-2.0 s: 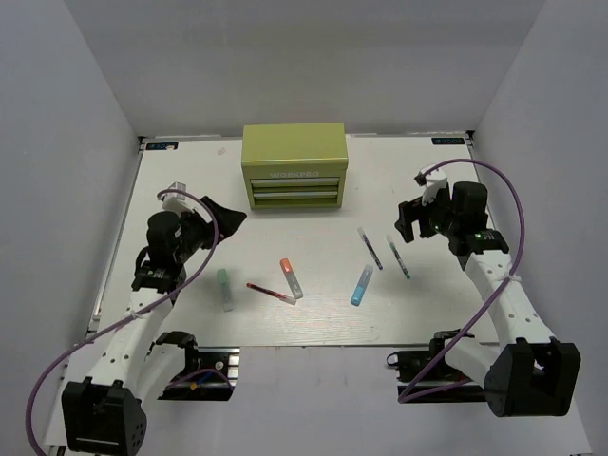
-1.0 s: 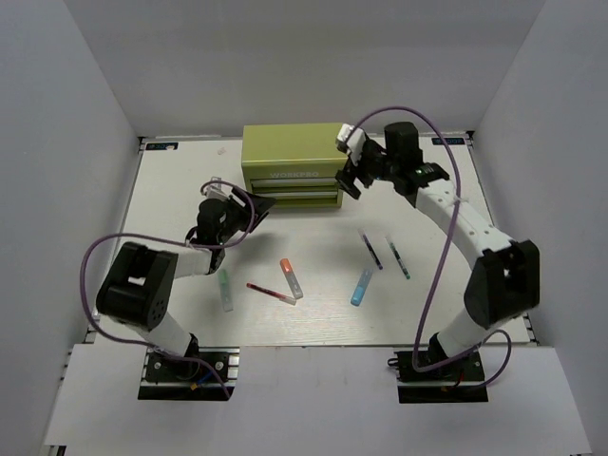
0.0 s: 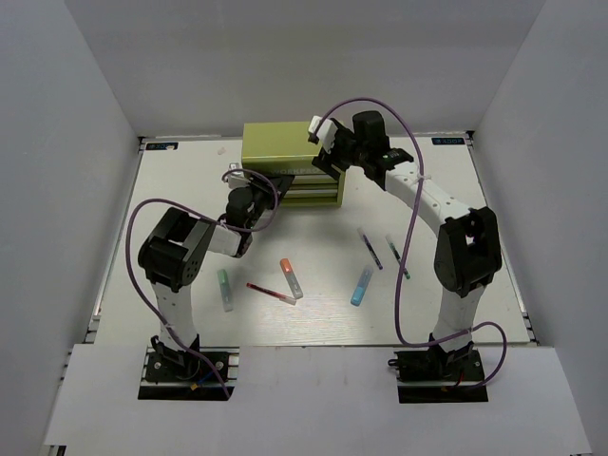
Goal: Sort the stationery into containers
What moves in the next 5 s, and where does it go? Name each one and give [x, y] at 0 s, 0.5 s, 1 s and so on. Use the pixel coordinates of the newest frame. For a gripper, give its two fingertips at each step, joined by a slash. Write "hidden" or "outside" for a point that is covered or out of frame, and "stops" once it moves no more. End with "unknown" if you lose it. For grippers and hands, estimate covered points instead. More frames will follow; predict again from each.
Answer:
robot's left gripper: [288, 181]/[291, 175] [286, 182]/[286, 180] [284, 186]/[285, 181] [285, 190]/[286, 182] [294, 192]/[297, 185] [298, 195]/[300, 188] [299, 191]/[302, 183] [301, 186]/[304, 179] [295, 185]/[297, 178] [295, 181]/[296, 178] [295, 179]/[297, 176]

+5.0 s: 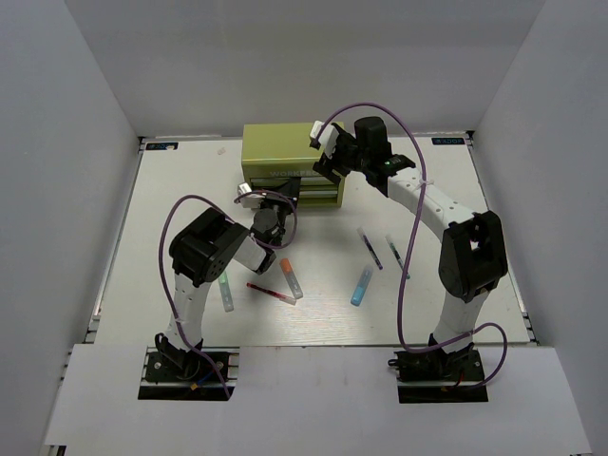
robot's left gripper: [295, 179]/[297, 176] [296, 181]/[297, 178] [292, 191]/[292, 191] [291, 186]/[297, 178] [284, 188]/[290, 177] [283, 192]/[286, 183] [287, 190]/[291, 182] [291, 186]/[294, 178] [289, 185]/[292, 178] [282, 186]/[285, 178] [285, 176]/[285, 171]

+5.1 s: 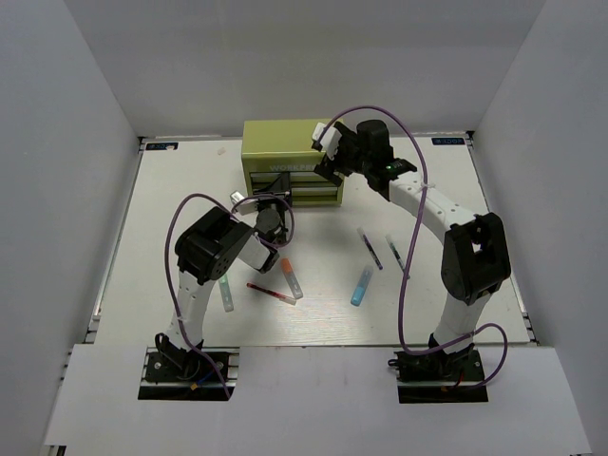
upper green drawer: [295, 179] [295, 181] [295, 184] [295, 187] [295, 192] stops
blue highlighter: [362, 285] [362, 285] [362, 285] [362, 285] [362, 285] [362, 285] [362, 285] [362, 285] [362, 285] [362, 284] [345, 250]
robot's left gripper: [286, 173]/[286, 171] [285, 177]/[285, 175] [286, 181]/[286, 179] [286, 185]/[286, 183] [286, 199]/[286, 197] [285, 211]/[286, 202] [288, 233]/[294, 217] [295, 222]/[303, 211] [266, 233]/[291, 219] [231, 269]/[261, 256] [223, 284]/[253, 272]
robot's right gripper: [321, 170]/[334, 143] [322, 172]/[334, 145] [322, 173]/[333, 146] [322, 173]/[332, 145] [322, 171]/[332, 143] [321, 172]/[332, 144] [334, 205]/[341, 175] [353, 263]/[347, 243] [369, 297]/[355, 273] [362, 290]/[356, 282] [342, 249]/[339, 243]

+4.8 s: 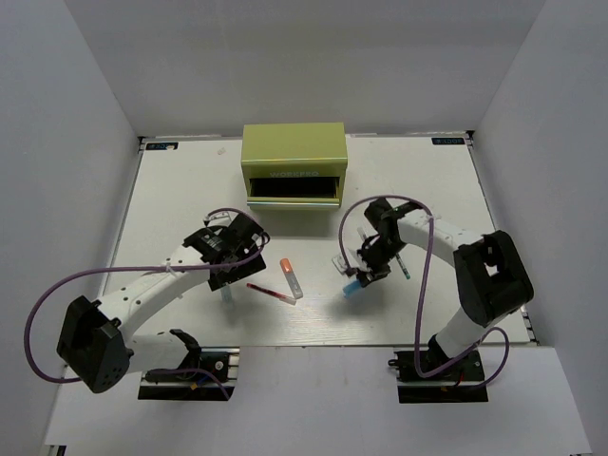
blue highlighter: [362, 281] [313, 193] [301, 188] [287, 189] stops
green highlighter: [225, 290] [225, 290] [226, 289] [228, 287] [233, 273] [276, 218] [287, 184] hidden [293, 195] stops
robot's left gripper: [225, 282]/[255, 270] [214, 289]/[244, 276] [209, 289]/[238, 276] [217, 294]/[236, 285] [231, 277]/[238, 274] [278, 216]/[285, 218] [287, 174]/[292, 180] [277, 167]/[291, 183] [256, 150]/[283, 168] [212, 237]/[240, 224] [208, 272]/[228, 249]
robot's right gripper: [360, 285]/[356, 279] [311, 196]/[311, 188] [301, 193]/[304, 176] [309, 192]/[317, 167] [326, 207]/[340, 182] [339, 201]/[339, 201] [342, 206]/[343, 202] [338, 215]/[345, 202] [326, 235]/[330, 219] [292, 281]/[297, 264] [287, 283]/[295, 269]

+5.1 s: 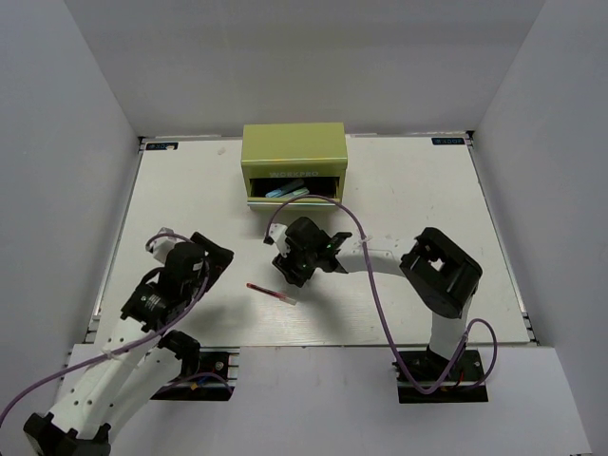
orange highlighter: hidden [292, 253] [290, 194] hidden hidden hidden hidden hidden hidden hidden hidden
robot's left gripper: [211, 276]/[231, 253] [233, 285]/[250, 259] [244, 291]/[262, 265] [246, 291]/[263, 265] [247, 294]/[265, 267] [248, 297]/[265, 271] [251, 298]/[268, 274] [275, 243]/[281, 235] [287, 221]/[295, 204] [289, 206]/[294, 190] [290, 197]/[292, 186]
robot's right gripper: [288, 280]/[294, 270] [292, 256]/[294, 249] [293, 193]/[295, 185] [296, 183]/[299, 162] [293, 195]/[293, 195] [300, 212]/[300, 212] [307, 184]/[307, 184] [304, 203]/[307, 182] [306, 179]/[315, 151] [310, 171]/[320, 144] [310, 171]/[320, 145]

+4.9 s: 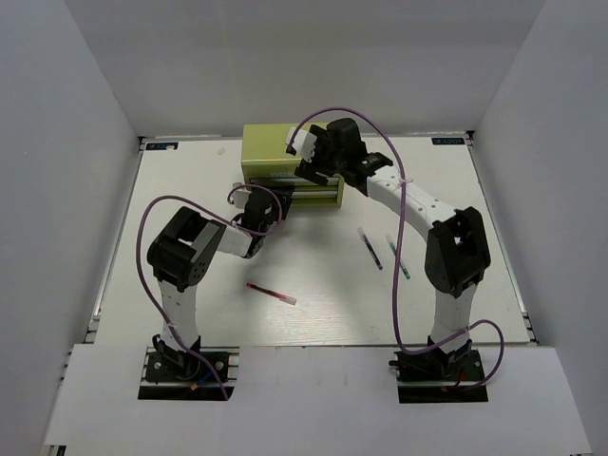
green pen: [398, 256] [398, 256] [398, 256] [398, 256] [398, 256] [398, 256] [398, 256] [397, 256] [395, 254] [335, 209] [304, 198]
robot's left gripper: [289, 197]/[291, 186] [291, 192]/[292, 186] [290, 198]/[291, 193] [290, 212]/[291, 206] [290, 220]/[293, 203] [284, 238]/[296, 221] [256, 271]/[278, 251] [252, 287]/[273, 264] [254, 293]/[275, 270] [256, 295]/[275, 274] [259, 299]/[273, 282]
robot's right gripper: [310, 171]/[320, 145] [312, 172]/[322, 146] [313, 173]/[324, 147] [315, 171]/[327, 146] [327, 191]/[338, 163] [369, 230]/[375, 221] [387, 253]/[398, 244] [394, 258]/[402, 253] [391, 251]/[391, 251] [328, 197]/[328, 197] [300, 199]/[299, 196]

